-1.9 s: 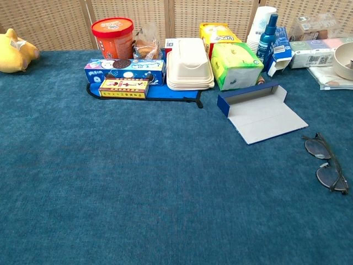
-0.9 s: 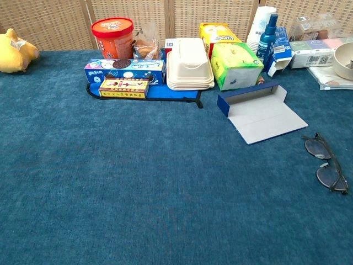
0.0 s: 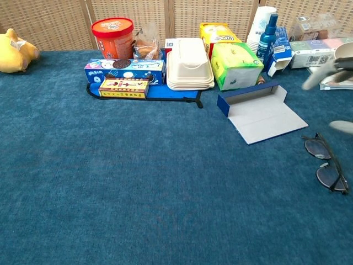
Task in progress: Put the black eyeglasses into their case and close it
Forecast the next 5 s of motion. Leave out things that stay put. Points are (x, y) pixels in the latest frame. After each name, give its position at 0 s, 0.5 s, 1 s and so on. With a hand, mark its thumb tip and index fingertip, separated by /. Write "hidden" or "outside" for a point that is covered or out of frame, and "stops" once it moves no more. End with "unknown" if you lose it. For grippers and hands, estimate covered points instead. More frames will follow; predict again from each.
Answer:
black eyeglasses: (327, 163) (327, 163) (327, 163) (327, 163) (329, 165) (343, 167) (349, 168) (349, 168) (349, 168) (347, 168) (340, 161)
five-fingered robot hand: (330, 124)/(303, 88) (297, 143)/(264, 89) (294, 165)/(259, 104) (306, 169)/(270, 109) (327, 172)/(290, 112) (352, 171)/(319, 110) (352, 168)/(323, 126) (342, 167)/(330, 149) (342, 168)/(341, 155) (339, 166)/(346, 156) (332, 158)/(343, 149)

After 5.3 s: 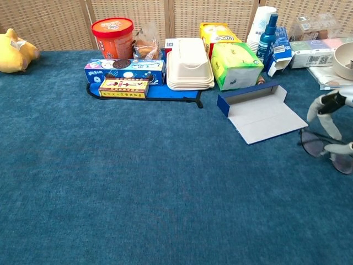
black eyeglasses: (329, 151) (313, 143) (303, 147) (303, 147) (303, 147) (304, 146) (306, 145) (305, 139) (297, 124) (283, 124) (279, 125)
five-fingered robot hand: (325, 147)/(339, 139) (309, 135)/(314, 124) (297, 130)/(288, 116) (303, 146)/(291, 129) (302, 149)/(289, 129) (304, 147)/(296, 132) (302, 144)/(304, 138) (298, 137)/(308, 132) (293, 123)/(304, 118) (284, 115)/(282, 107) (287, 107)/(273, 86)

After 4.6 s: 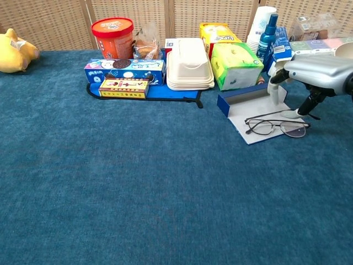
black eyeglasses: (279, 125) (279, 125) (278, 127) (278, 128) (277, 128) (277, 128) (277, 128) (277, 128) (273, 123) (271, 120) (271, 120)
five-fingered robot hand: (281, 114)/(276, 104) (289, 104)/(272, 80) (289, 113)/(272, 88) (288, 107)/(271, 80) (288, 117)/(271, 90) (283, 115)/(260, 78) (282, 125)/(256, 72) (279, 124)/(255, 71) (273, 119)/(250, 68) (267, 107)/(244, 57) (258, 96)/(238, 51)

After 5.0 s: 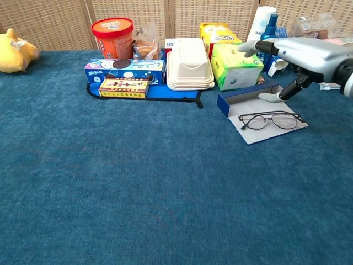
black eyeglasses: (271, 120) (271, 120) (271, 120) (271, 120) (275, 123) (289, 132) (297, 139) stops
blue folding glasses case: (260, 112) (260, 112) (260, 112) (260, 112) (264, 115) (279, 123) (290, 129) stops
five-fingered robot hand: (259, 96)/(238, 49) (248, 99)/(231, 71) (247, 102)/(228, 81) (243, 99)/(229, 82) (246, 103)/(238, 91) (261, 106)/(254, 96) (270, 102)/(260, 81) (288, 110)/(268, 67) (298, 129)/(273, 77) (295, 137)/(270, 86) (288, 134)/(264, 85)

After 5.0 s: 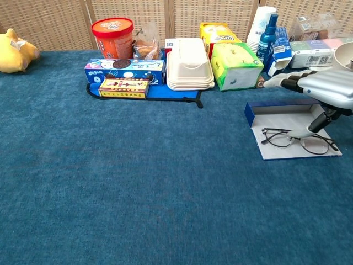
black eyeglasses: (298, 140) (296, 136) (296, 136) (293, 133) (287, 124) (285, 120) (285, 119) stops
five-fingered robot hand: (288, 134)/(264, 85) (277, 126)/(254, 79) (296, 138)/(271, 89) (294, 130)/(270, 83) (288, 118)/(267, 74) (289, 111)/(270, 68) (289, 114)/(269, 71) (285, 117)/(266, 76) (283, 115)/(265, 74) (283, 109)/(264, 67) (275, 100)/(261, 70)

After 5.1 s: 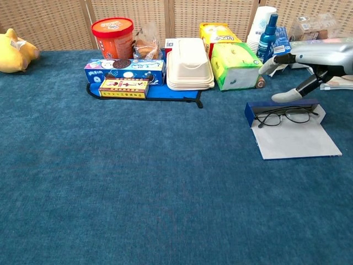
black eyeglasses: (285, 116) (285, 116) (286, 118) (300, 126) (307, 132) (308, 134) (308, 134) (318, 147) (333, 159) (334, 170) (337, 180)
blue folding glasses case: (291, 130) (291, 130) (294, 132) (309, 141) (318, 148) (319, 149) (319, 149) (330, 164) (338, 177) (340, 191) (344, 204)
five-fingered robot hand: (272, 98)/(260, 72) (274, 110)/(263, 89) (273, 116)/(265, 100) (288, 127)/(278, 110) (297, 134)/(287, 116) (297, 126)/(289, 109) (297, 125)/(293, 111) (314, 146)/(306, 127) (338, 158)/(330, 137) (334, 172)/(323, 148) (334, 185)/(320, 158)

